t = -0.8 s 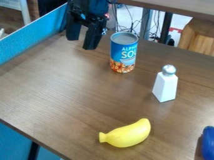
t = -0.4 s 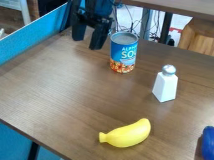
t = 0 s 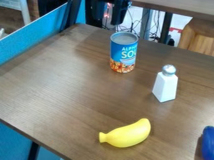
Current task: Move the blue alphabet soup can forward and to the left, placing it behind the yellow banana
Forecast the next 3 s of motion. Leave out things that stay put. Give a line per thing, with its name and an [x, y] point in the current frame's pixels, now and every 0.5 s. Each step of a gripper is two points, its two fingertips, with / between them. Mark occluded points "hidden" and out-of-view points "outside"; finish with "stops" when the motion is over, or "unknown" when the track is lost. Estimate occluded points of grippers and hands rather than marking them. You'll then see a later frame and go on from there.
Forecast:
blue alphabet soup can: [124, 52] [124, 52] [124, 52] [120, 56] [102, 74] [89, 84] [85, 85]
black robot gripper: [98, 18]/[115, 24] [112, 22]/[130, 27] [122, 27]/[140, 32] [118, 40]/[137, 47] [106, 54]/[122, 68] [91, 57]/[110, 70] [88, 60]/[106, 72]

